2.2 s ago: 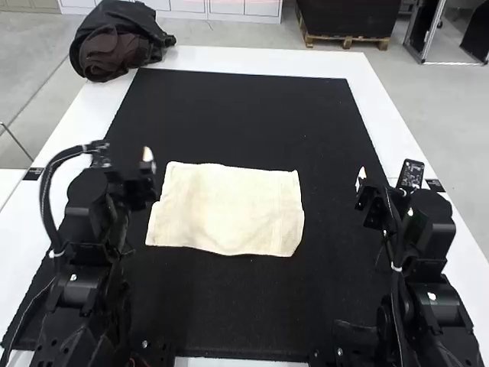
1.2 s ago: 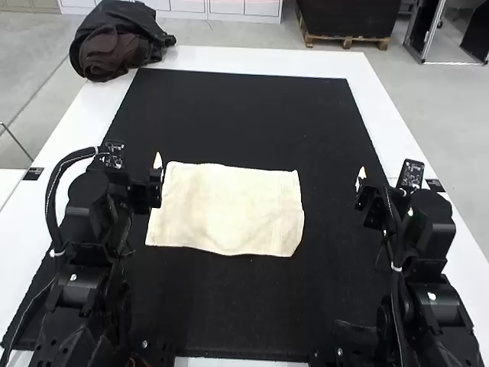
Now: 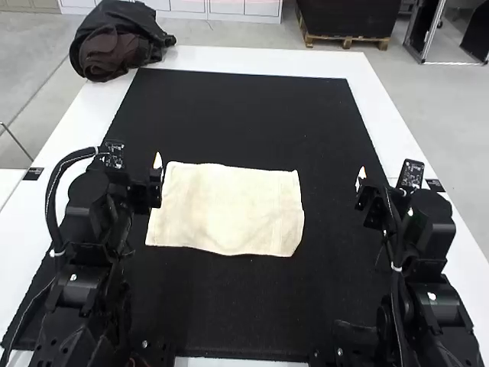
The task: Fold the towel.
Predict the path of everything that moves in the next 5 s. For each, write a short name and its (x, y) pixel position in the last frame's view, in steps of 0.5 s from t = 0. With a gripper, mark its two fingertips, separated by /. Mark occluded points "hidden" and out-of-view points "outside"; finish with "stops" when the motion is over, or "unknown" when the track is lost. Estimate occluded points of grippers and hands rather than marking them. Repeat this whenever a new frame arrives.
robot's left gripper: (119, 155)/(158, 156) (119, 155)/(158, 156) (119, 155)/(158, 156) (119, 155)/(158, 156) (100, 111)/(146, 115) (114, 49)/(155, 56) (135, 137)/(168, 141) (145, 179)/(175, 181) (150, 171)/(179, 171) (149, 170)/(177, 168) (150, 177)/(178, 175)
robot's right gripper: (365, 168)/(403, 174) (365, 168)/(403, 174) (365, 168)/(403, 174) (365, 169)/(403, 173) (378, 131)/(423, 127) (359, 81)/(396, 77) (340, 136)/(371, 134) (312, 170)/(339, 164) (295, 185)/(320, 179) (288, 182)/(311, 177) (287, 183)/(310, 177)

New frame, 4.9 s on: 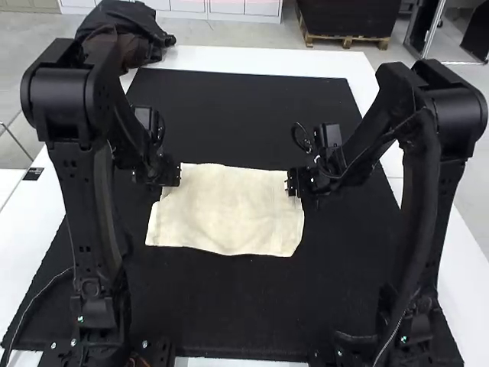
cream towel: (227, 209) (227, 209) (227, 208) (228, 203) (229, 201) (229, 203) (228, 207) (227, 213) (227, 220) (226, 224) (225, 226)
robot's left gripper: (150, 175)/(178, 173) (154, 177)/(176, 175) (168, 173)/(168, 173) (168, 158)/(168, 158) (168, 154)/(168, 154) (166, 156)/(166, 156) (163, 162)/(163, 162) (160, 170)/(160, 170) (157, 185)/(157, 185) (156, 191)/(156, 191) (144, 192)/(159, 196)
robot's right gripper: (287, 183)/(310, 177) (290, 184)/(308, 177) (294, 178)/(294, 178) (299, 172)/(299, 172) (303, 162)/(303, 162) (305, 165)/(305, 165) (305, 173)/(305, 173) (307, 187)/(307, 187) (307, 207)/(307, 207) (305, 211)/(305, 211) (300, 221)/(310, 220)

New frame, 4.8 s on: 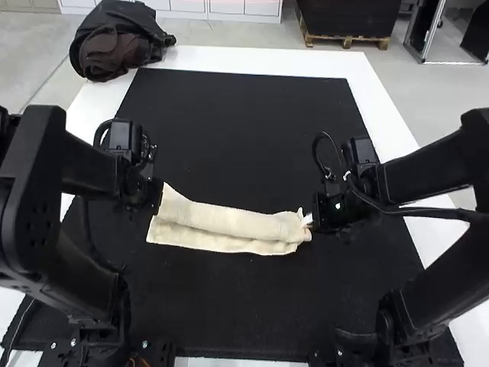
cream towel: (225, 226) (225, 226) (224, 224) (223, 223) (223, 225) (223, 225) (221, 223) (218, 219) (215, 216) (218, 220) (221, 225)
robot's left gripper: (152, 195)/(155, 195) (135, 190)/(167, 199) (128, 183)/(161, 190) (125, 180)/(158, 184) (133, 186)/(164, 189) (138, 192)/(169, 192) (124, 184)/(156, 185) (125, 192)/(157, 189) (148, 154)/(178, 154) (110, 192)/(142, 188) (123, 192)/(154, 192)
robot's right gripper: (304, 218)/(305, 218) (295, 222)/(319, 219) (292, 220)/(315, 217) (287, 220)/(310, 216) (283, 222)/(306, 217) stops

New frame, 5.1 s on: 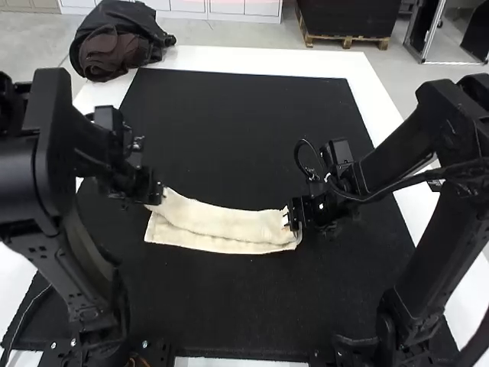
cream towel: (222, 226) (221, 224) (220, 226) (220, 226) (225, 223) (231, 220) (235, 217) (228, 218) (217, 219) (206, 220) (199, 220)
robot's left gripper: (135, 191)/(165, 191) (145, 180)/(173, 175) (137, 181)/(166, 181) (123, 153)/(153, 151) (115, 154)/(146, 150) (115, 155)/(146, 150) (114, 155)/(146, 150) (109, 156)/(141, 151) (107, 153)/(139, 147) (108, 161)/(140, 154) (107, 161)/(139, 154)
robot's right gripper: (282, 222)/(305, 216) (282, 221)/(305, 216) (282, 221)/(304, 216) (282, 221)/(305, 217) (290, 220)/(301, 218) (290, 224)/(290, 224) (303, 179)/(303, 179) (275, 174)/(275, 174) (237, 179)/(237, 179) (205, 186)/(205, 186) (183, 189)/(183, 188)

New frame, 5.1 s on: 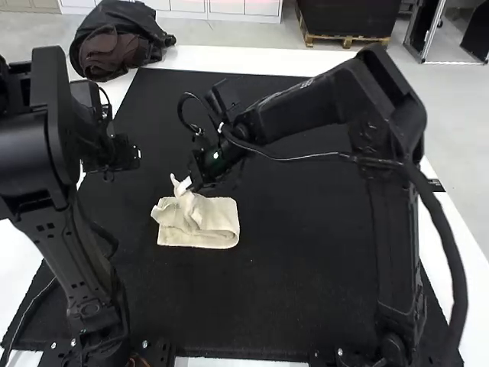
robot's left gripper: (105, 161)/(137, 154) (96, 162)/(129, 154) (96, 161)/(128, 152) (95, 159)/(128, 150) (95, 158)/(128, 150) (95, 157)/(128, 149) (95, 157)/(128, 148) (95, 157)/(128, 148) (100, 156)/(132, 149) (102, 155)/(134, 148) (99, 140)/(132, 133)
robot's right gripper: (179, 187)/(179, 187) (160, 192)/(165, 190) (158, 167)/(166, 164) (183, 179)/(183, 179) (174, 208)/(175, 208) (174, 222)/(174, 222) (171, 229)/(171, 229) (169, 224)/(169, 224) (172, 220)/(172, 220) (172, 220)/(172, 220) (165, 163)/(182, 163)

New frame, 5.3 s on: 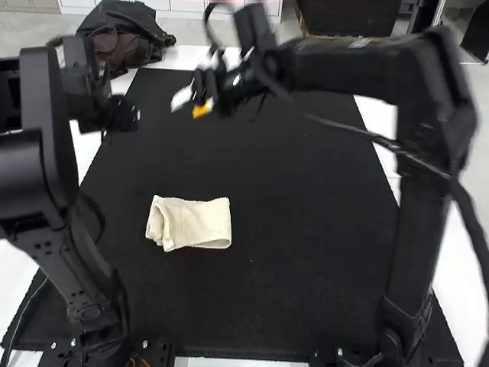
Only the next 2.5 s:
robot's left gripper: (104, 117)/(138, 111) (128, 40)/(166, 36) outside (15, 19)/(83, 10) (81, 100)/(129, 96) (88, 152)/(131, 145)
robot's right gripper: (175, 96)/(195, 97) outside outside outside (411, 133)/(461, 144) (373, 170)/(414, 175)

